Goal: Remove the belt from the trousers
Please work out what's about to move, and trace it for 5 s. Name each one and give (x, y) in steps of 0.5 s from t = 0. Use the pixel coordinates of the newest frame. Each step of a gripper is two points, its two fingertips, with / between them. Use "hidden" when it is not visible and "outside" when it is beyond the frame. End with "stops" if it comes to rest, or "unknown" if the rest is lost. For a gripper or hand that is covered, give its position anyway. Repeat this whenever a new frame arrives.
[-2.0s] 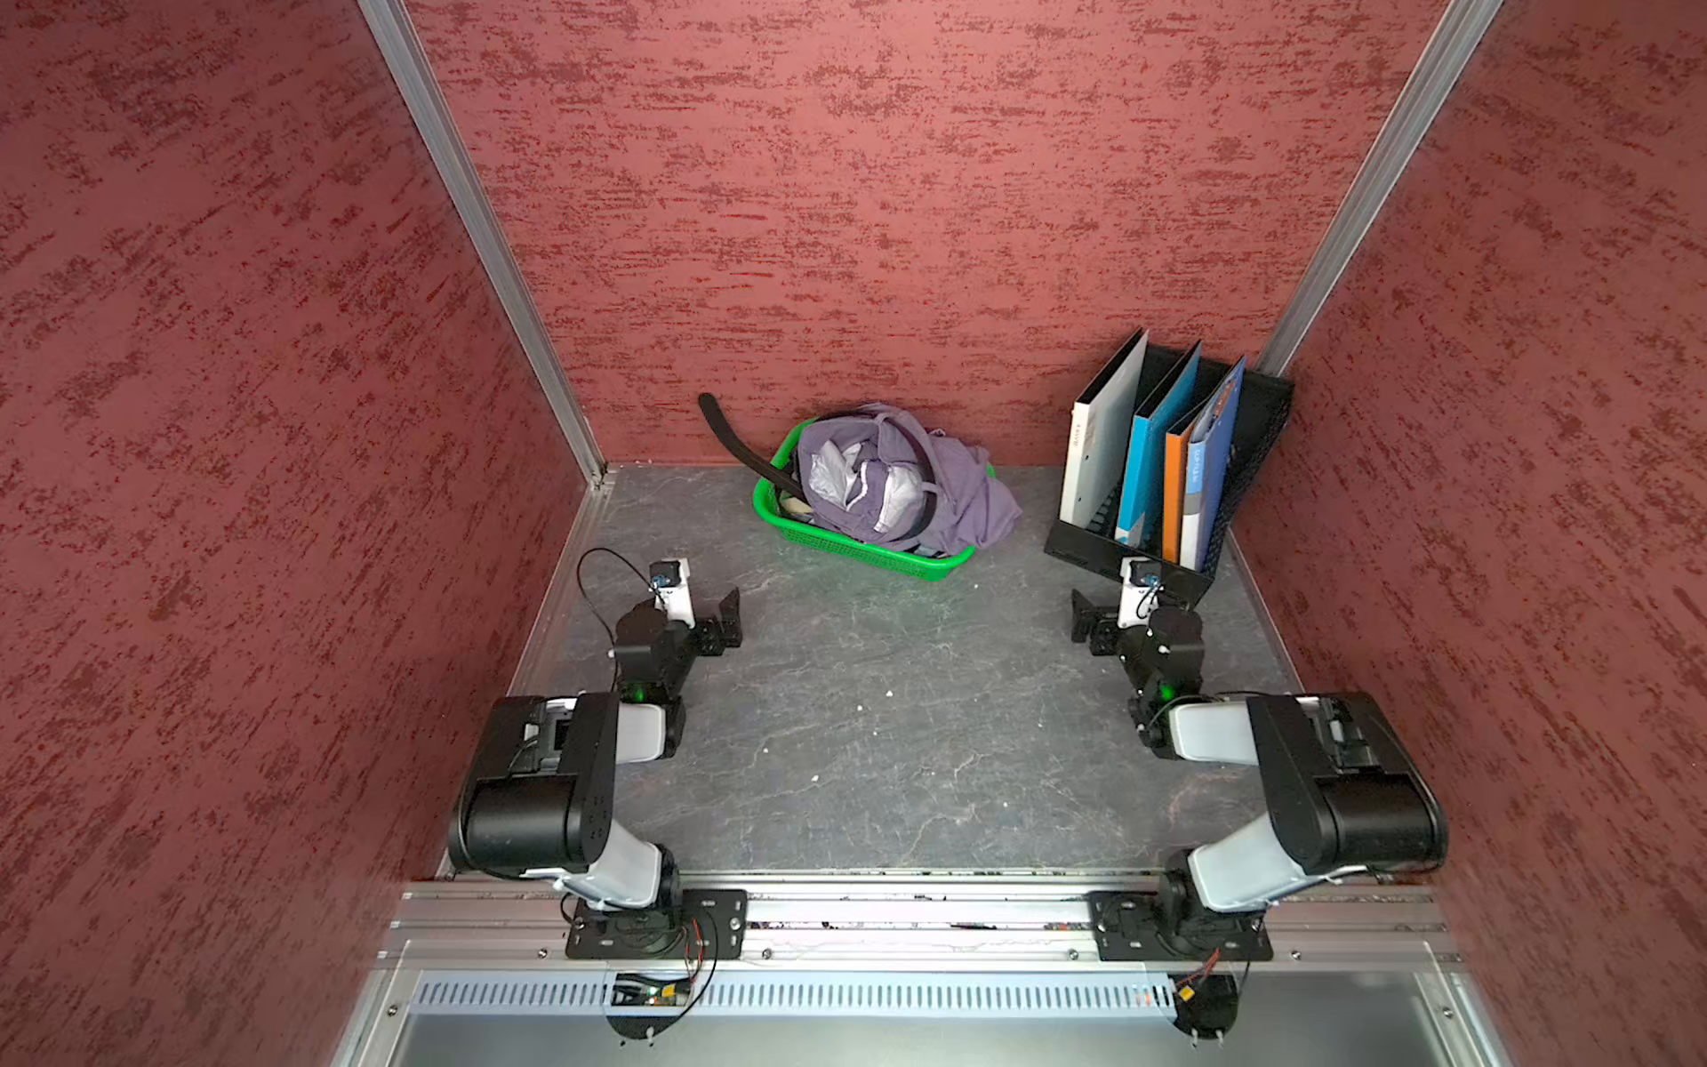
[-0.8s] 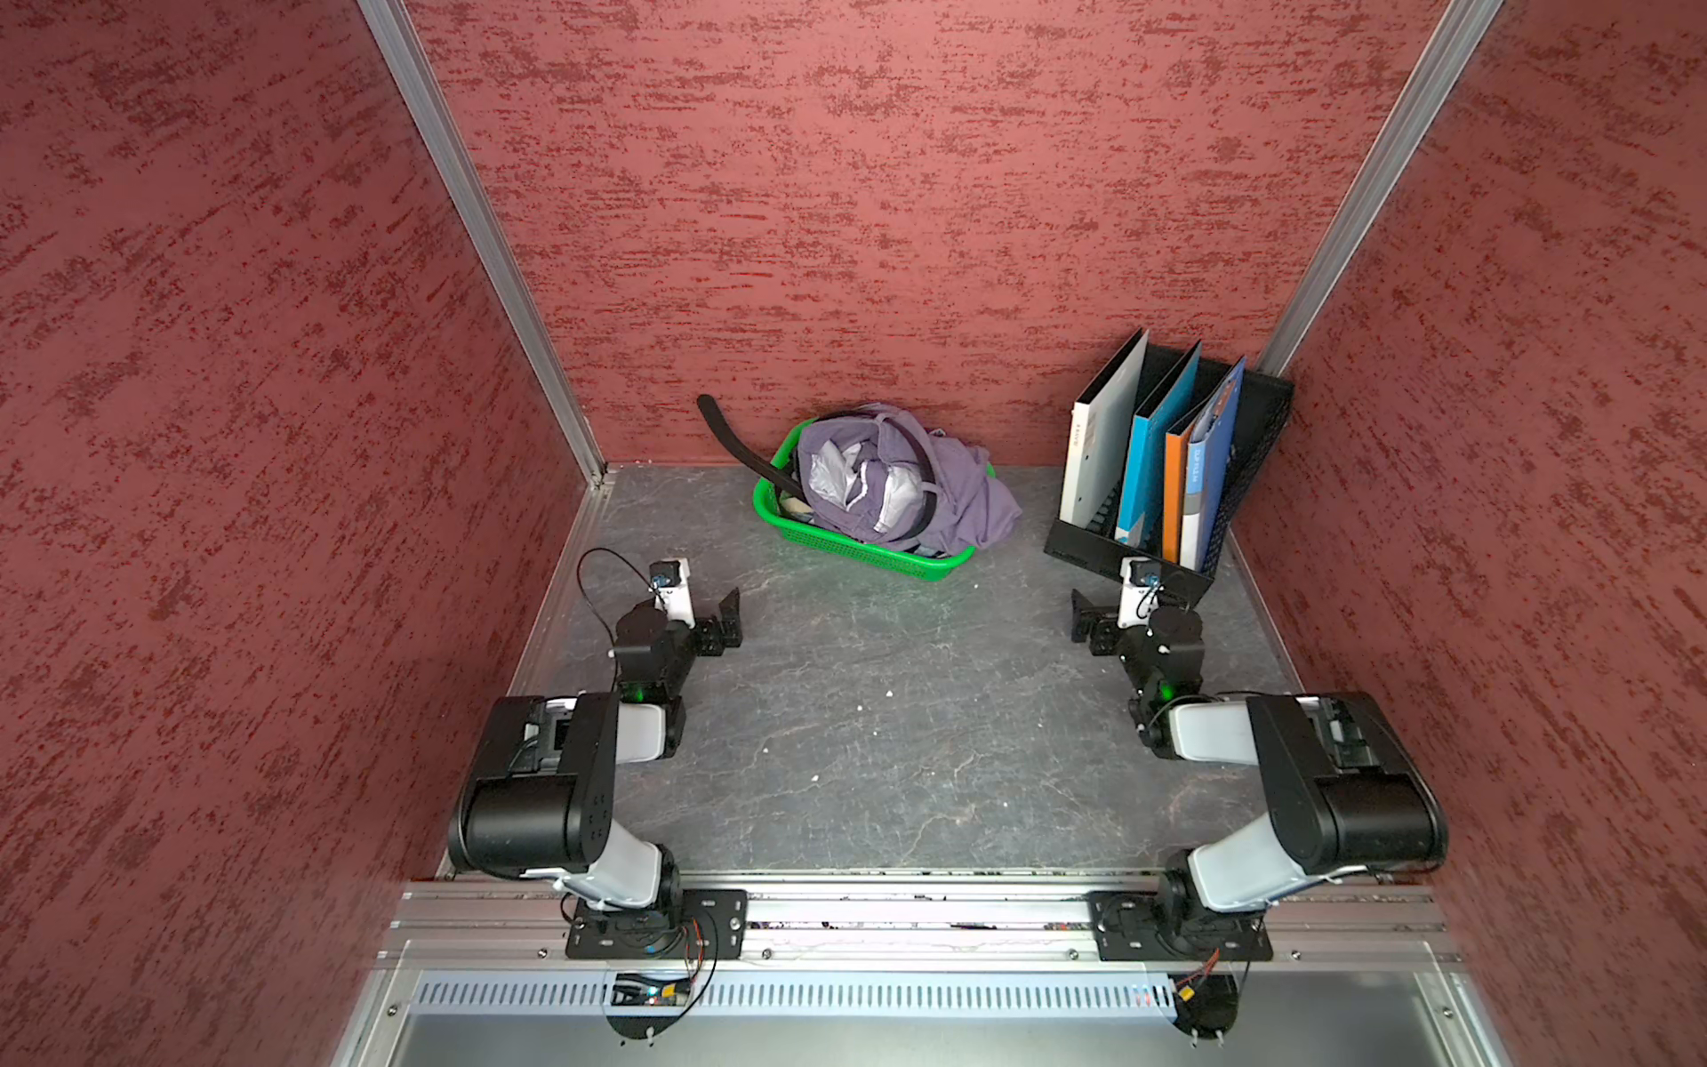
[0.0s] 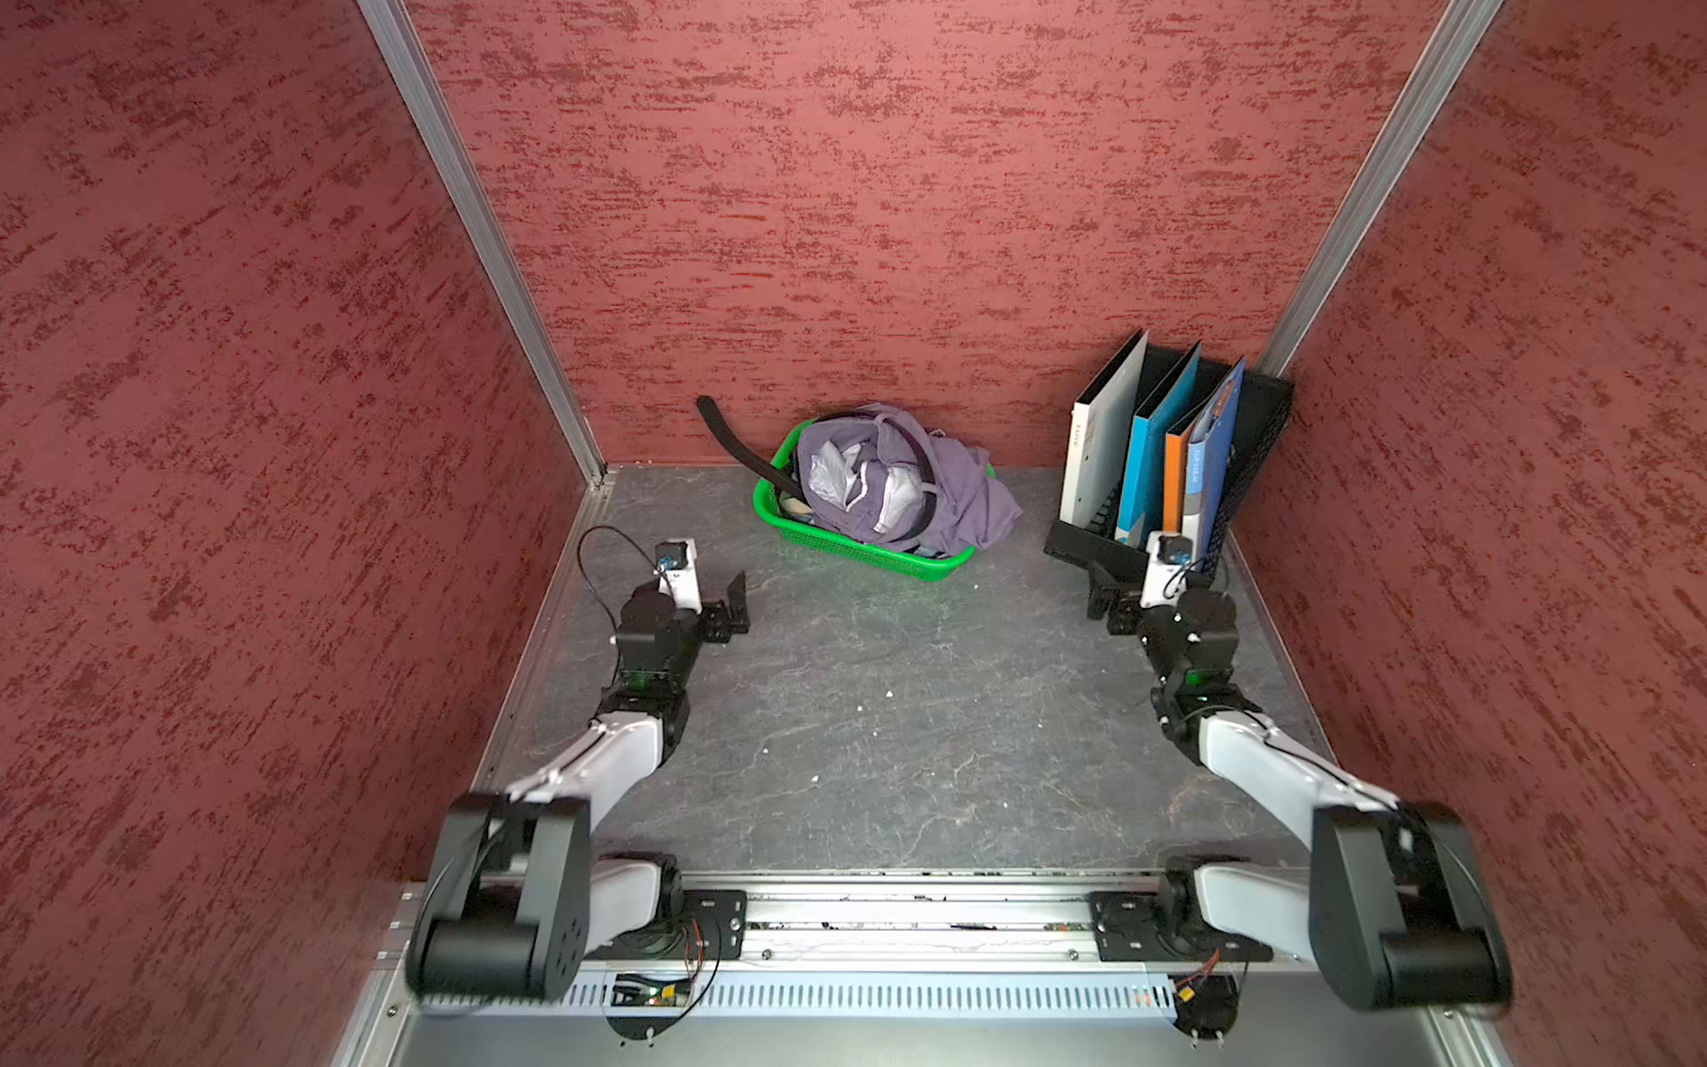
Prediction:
purple trousers: (901, 483) (901, 483) (901, 483) (901, 483) (901, 483) (901, 483) (903, 483) (908, 483) (859, 488) (820, 516) (843, 602)
black leather belt: (800, 469) (800, 469) (800, 469) (800, 469) (800, 469) (800, 469) (803, 470) (812, 472) (765, 442) (756, 407) (888, 384)
robot's left gripper: (680, 572)/(744, 573) (775, 467)/(835, 428) (806, 544)/(846, 504) (815, 510)/(850, 474) (813, 519)/(847, 478) (817, 518)/(848, 476) (820, 520)/(833, 500) (838, 509)/(841, 504) (899, 277)/(905, 274) (739, 305)/(743, 308) (873, 417)/(881, 416)
robot's right gripper: (1093, 563)/(1158, 564) (1074, 494)/(1137, 513) (1090, 530)/(1159, 553) (1087, 547)/(1156, 564) (1096, 546)/(1156, 561) (1093, 546)/(1153, 562) (1092, 547)/(1152, 562) (1090, 548)/(1149, 563) (1038, 568)/(1091, 581) (1023, 579)/(1066, 597) (951, 571)/(977, 591)

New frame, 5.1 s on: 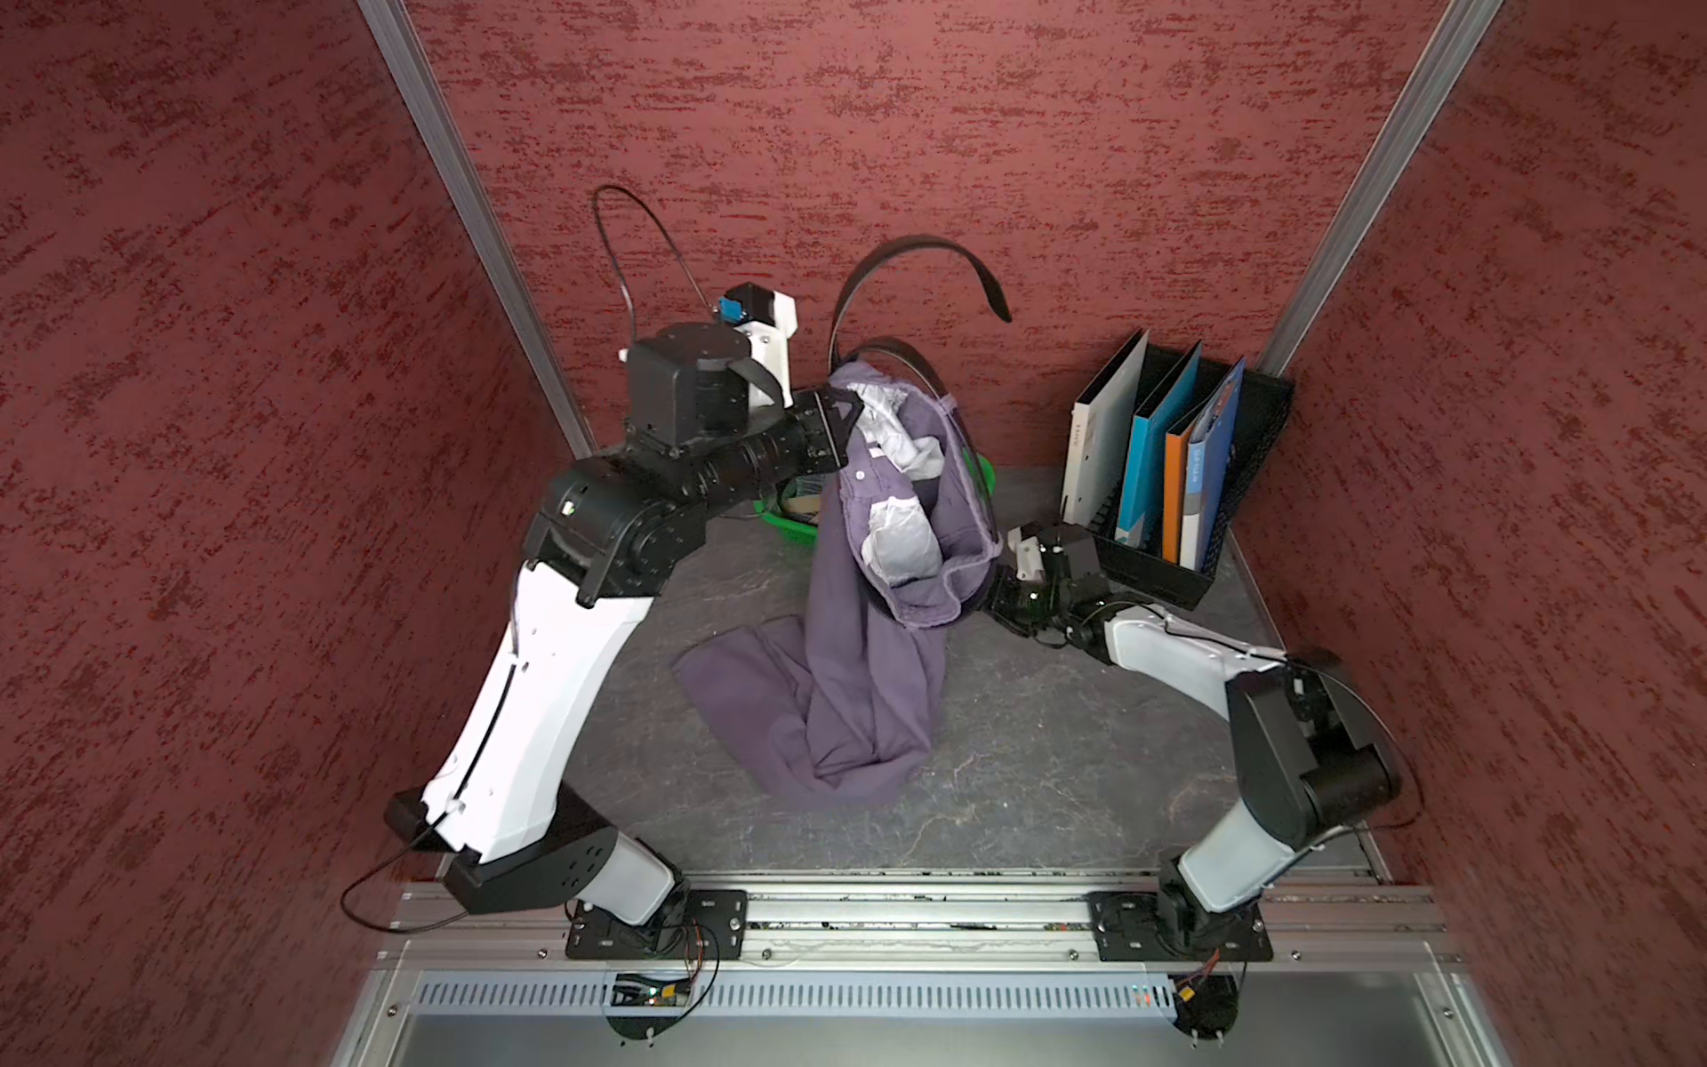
purple trousers: (848, 619) (833, 636) (813, 661) (811, 658) (811, 656) (811, 657) (817, 666) (839, 694) stops
black leather belt: (915, 379) (836, 464) (773, 529) (758, 531) (747, 533) (748, 536) (773, 566) (857, 665) stops
green basket of clothes: (872, 496) (872, 496) (872, 496) (869, 497) (851, 499) (772, 521) (743, 531) stops
robot's left gripper: (852, 404)/(861, 402) (777, 537)/(784, 533) (758, 583)/(764, 577) (749, 579)/(754, 573) (742, 575)/(747, 569) (745, 576)/(750, 570) (781, 593)/(787, 588) (833, 700)/(873, 669) (671, 644)/(705, 578) (660, 679)/(691, 625) (679, 631)/(695, 588)
robot's right gripper: (953, 583)/(983, 602) (999, 509)/(1042, 523) (984, 483)/(1018, 496) (982, 494)/(992, 499) (948, 479)/(955, 482) (848, 492)/(862, 499) (905, 490)/(941, 497) (926, 535)/(967, 535) (895, 641)/(935, 636) (902, 637)/(943, 631) (911, 630)/(951, 625)

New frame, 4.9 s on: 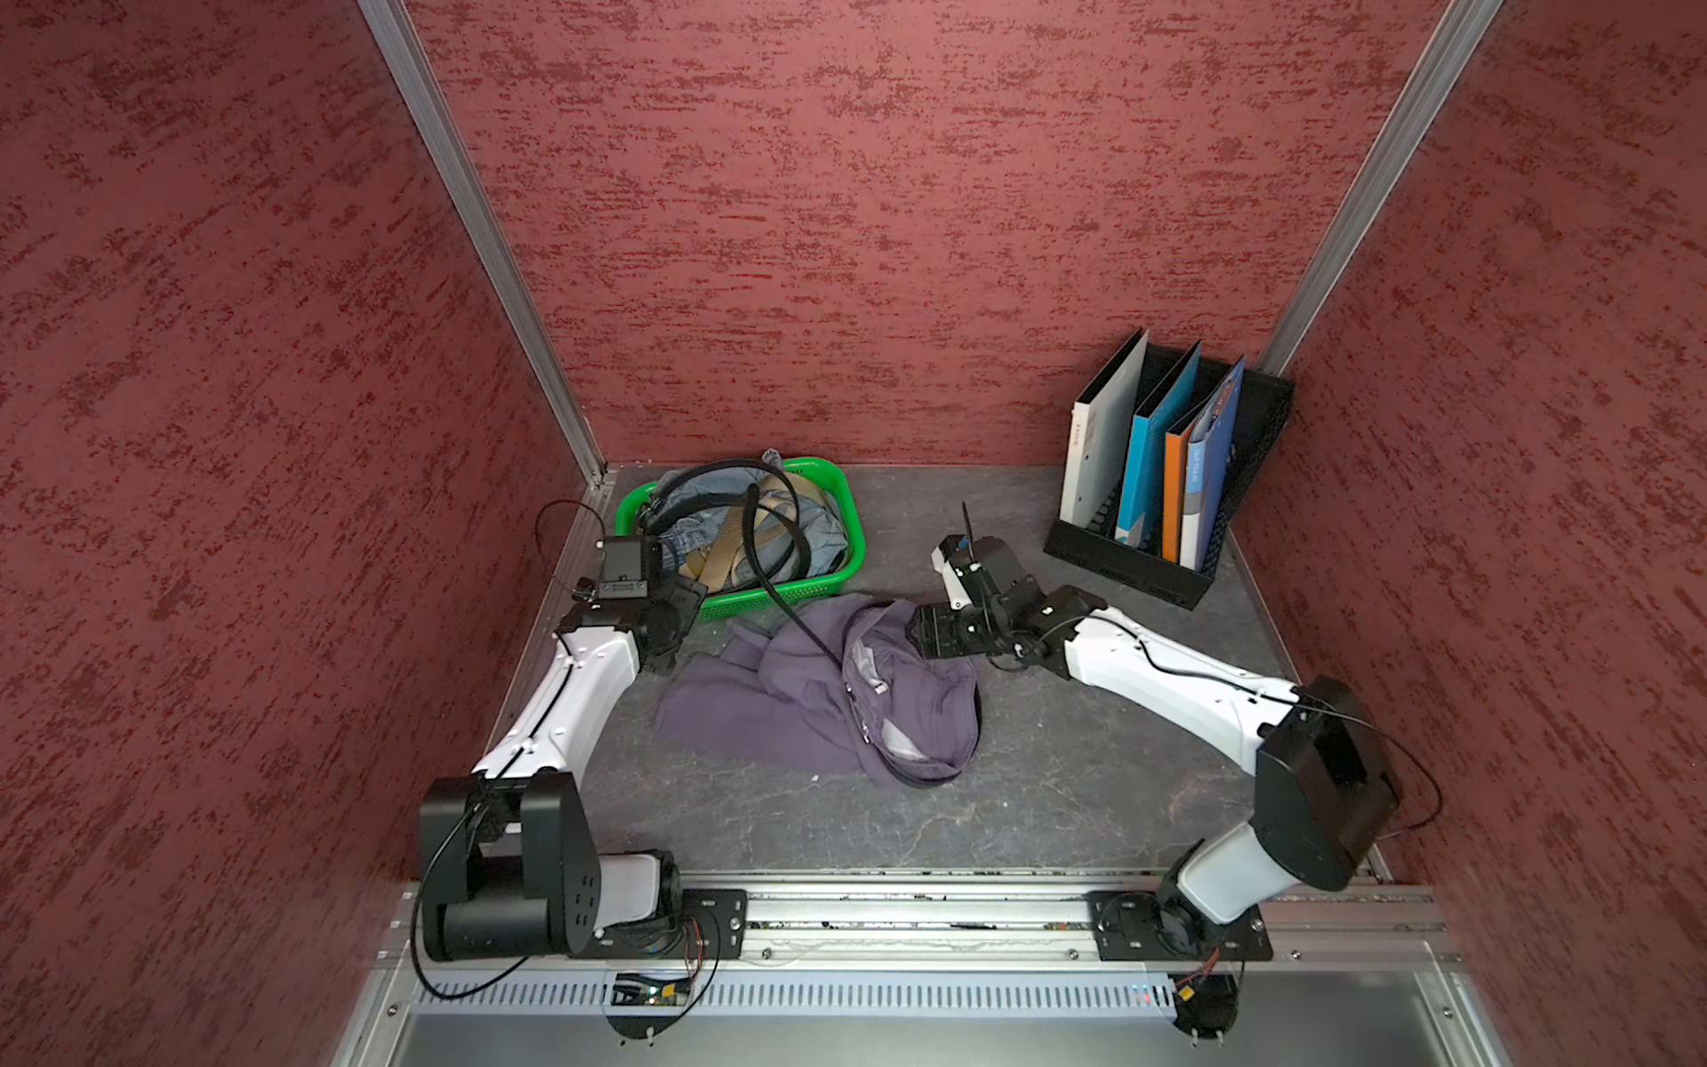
black leather belt: (851, 667) (853, 667) (853, 667) (845, 664) (841, 660) (864, 667) (891, 675) (892, 673) (895, 671) (903, 647) (911, 624)
green basket of clothes: (739, 533) (758, 527) (767, 530) (695, 507) (669, 487) stops
robot's left gripper: (669, 647)/(693, 595) (709, 612)/(711, 593) (731, 590)/(732, 584) (635, 567)/(636, 561) (597, 543)/(599, 522) (609, 530)/(612, 473) (745, 455)/(792, 411) (832, 677)/(894, 652) (861, 697)/(912, 678) (882, 682)/(896, 676) (885, 630)/(937, 602)
robot's right gripper: (909, 632)/(950, 627) (919, 625)/(958, 623) (924, 628)/(963, 627) (924, 626)/(964, 626) (928, 622)/(968, 623) (936, 626)/(976, 626) (955, 640)/(990, 636) (919, 730)/(951, 715) (924, 742)/(956, 729) (938, 697)/(971, 687) (931, 700)/(964, 690)

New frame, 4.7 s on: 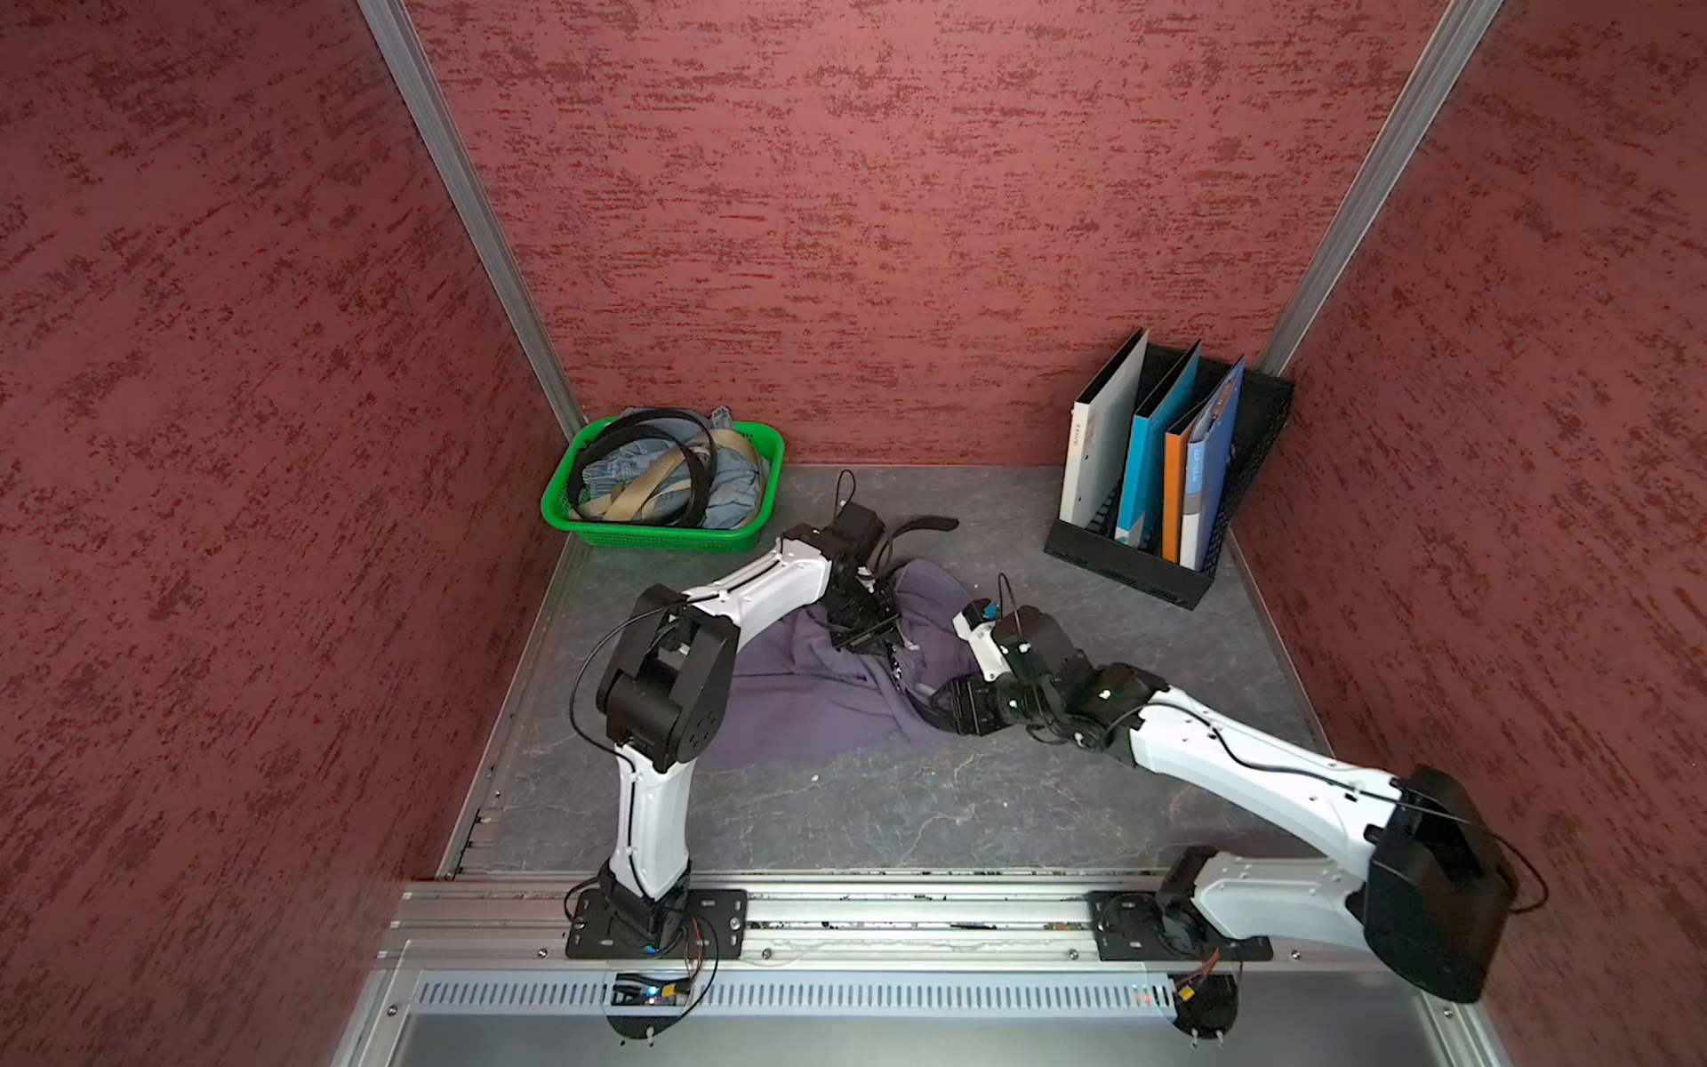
robot's left gripper: (890, 651)/(902, 645) (879, 661)/(931, 638) (866, 666)/(900, 650) (888, 648)/(909, 625) (867, 621)/(894, 605) (879, 650)/(910, 631) (895, 645)/(924, 625) (912, 638)/(930, 621) stops
robot's right gripper: (932, 703)/(965, 693) (938, 656)/(972, 649) (953, 626)/(978, 627) (919, 630)/(940, 632) (912, 645)/(930, 647) (915, 637)/(916, 637) (929, 607)/(930, 608) (926, 602)/(927, 602) (930, 607)/(930, 608) stops

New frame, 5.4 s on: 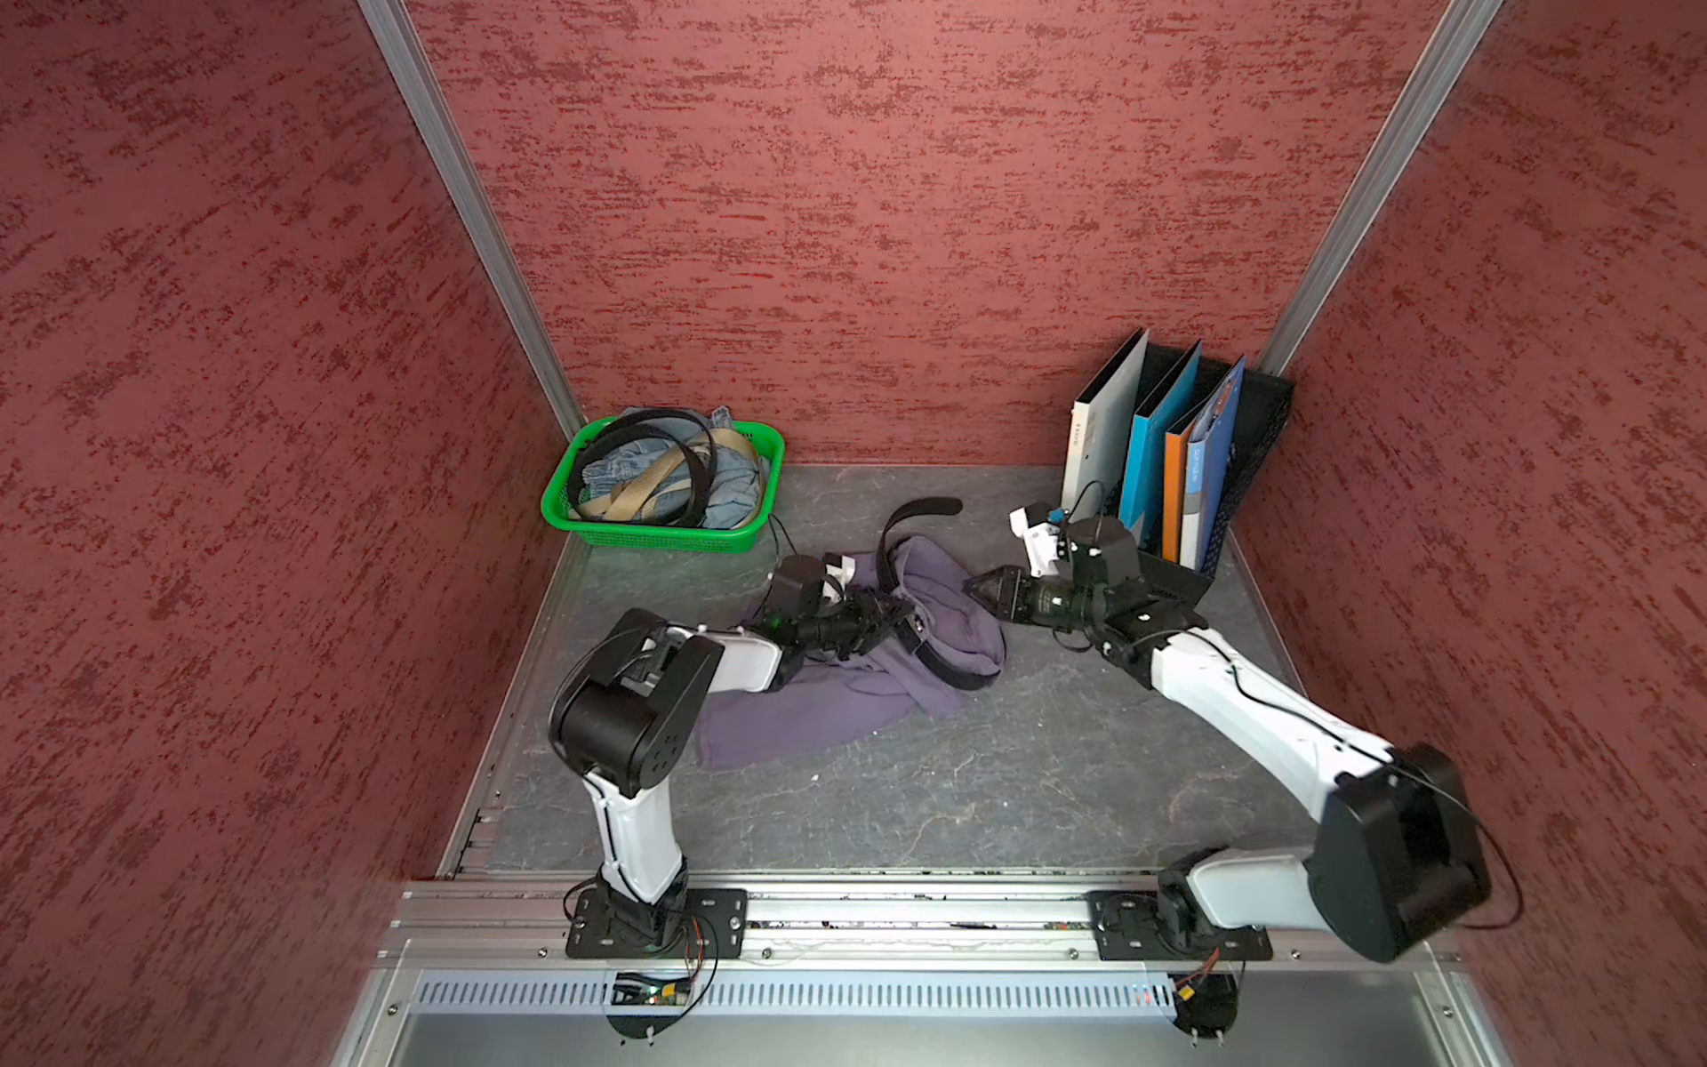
robot's right gripper: (962, 588)/(972, 590) (940, 658)/(946, 656) (928, 674)/(936, 672) (918, 669)/(926, 667) (926, 647)/(940, 643) (923, 656)/(936, 653) (915, 661)/(928, 659) (917, 657)/(929, 654) (913, 668)/(927, 666) (912, 666)/(926, 663) (921, 652)/(936, 649)

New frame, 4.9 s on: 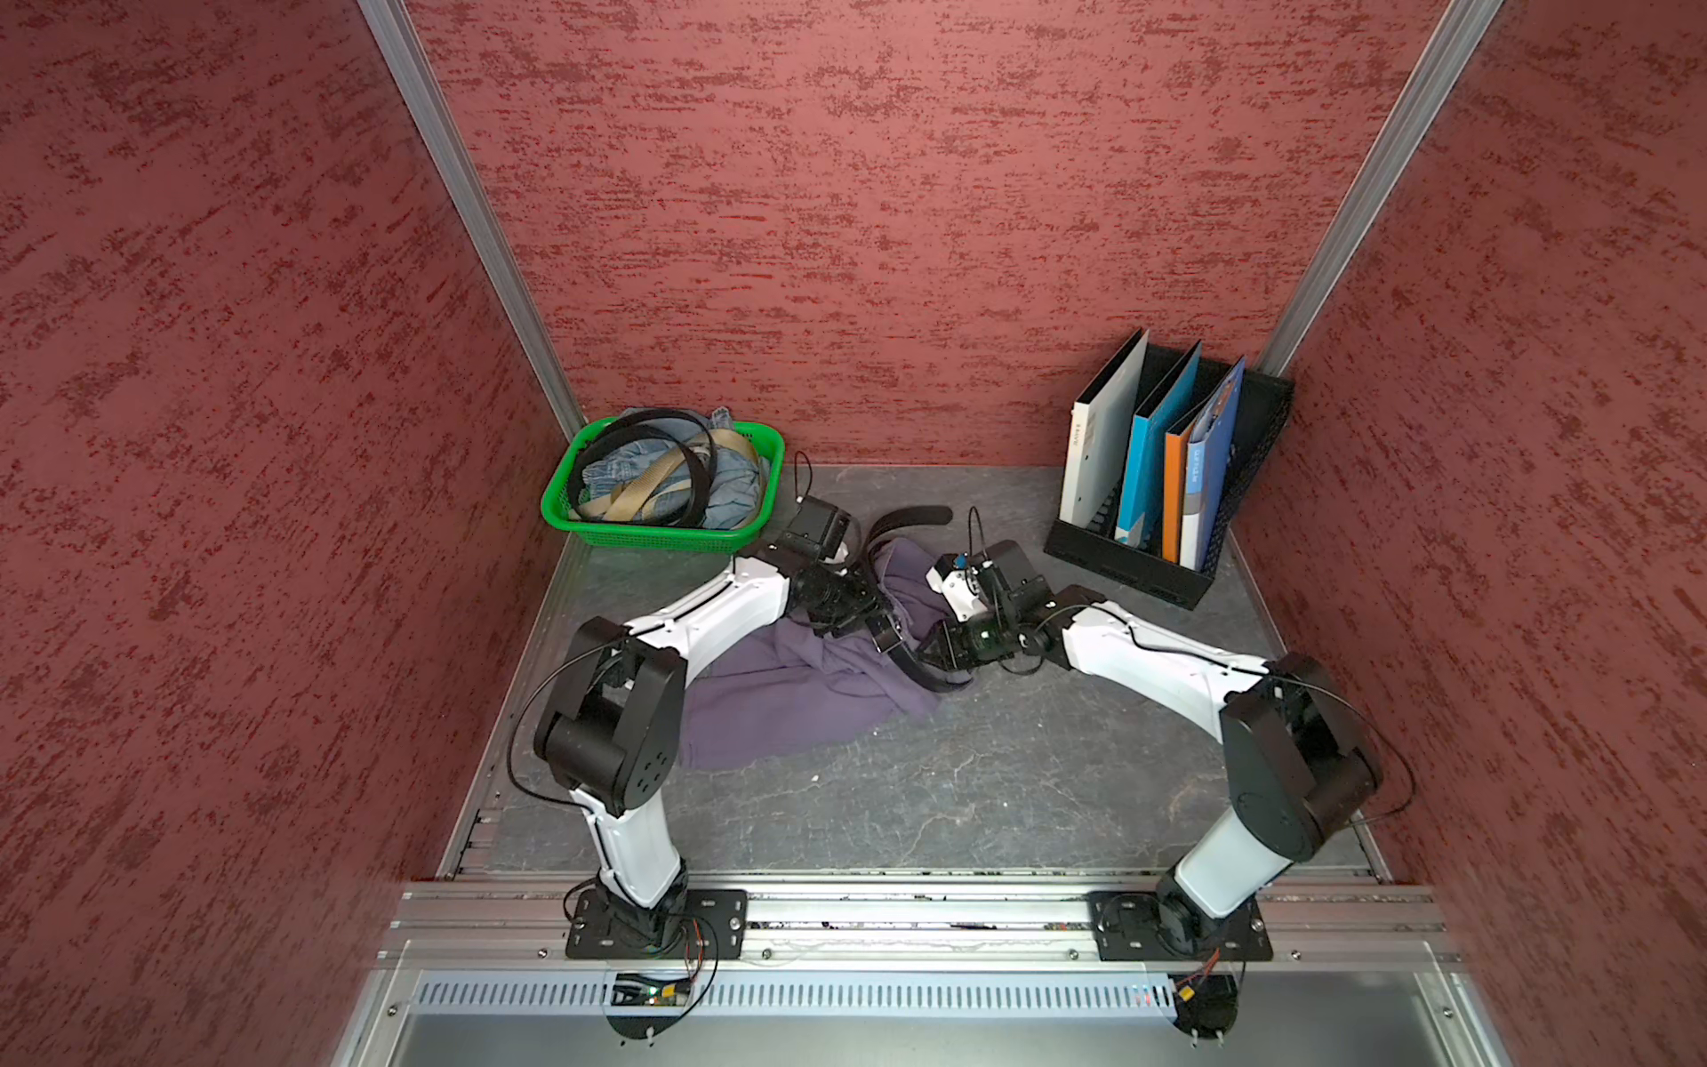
purple trousers: (824, 664) (824, 664) (822, 664) (823, 664) (826, 662) (830, 665) (846, 680) (887, 708) (874, 679) stops
black leather belt: (901, 603) (901, 603) (901, 600) (907, 608) (915, 613) (922, 618) (945, 644) (991, 693) (968, 649) stops
robot's left gripper: (869, 621)/(889, 608) (869, 621)/(889, 608) (869, 621)/(889, 608) (879, 617)/(898, 603) (889, 606)/(908, 592) (882, 599)/(901, 584) (875, 593)/(893, 579) (877, 572)/(890, 563) (918, 622)/(940, 603) (952, 594)/(978, 594) (912, 644)/(933, 645)
robot's right gripper: (919, 654)/(934, 651) (913, 657)/(927, 655) (903, 666)/(913, 664) (909, 666)/(911, 666) (930, 677)/(932, 677) (943, 677)/(945, 677) (980, 722)/(982, 723) (1012, 773)/(1014, 773) (972, 710)/(986, 709) (981, 654)/(1013, 652) (961, 684)/(987, 683)

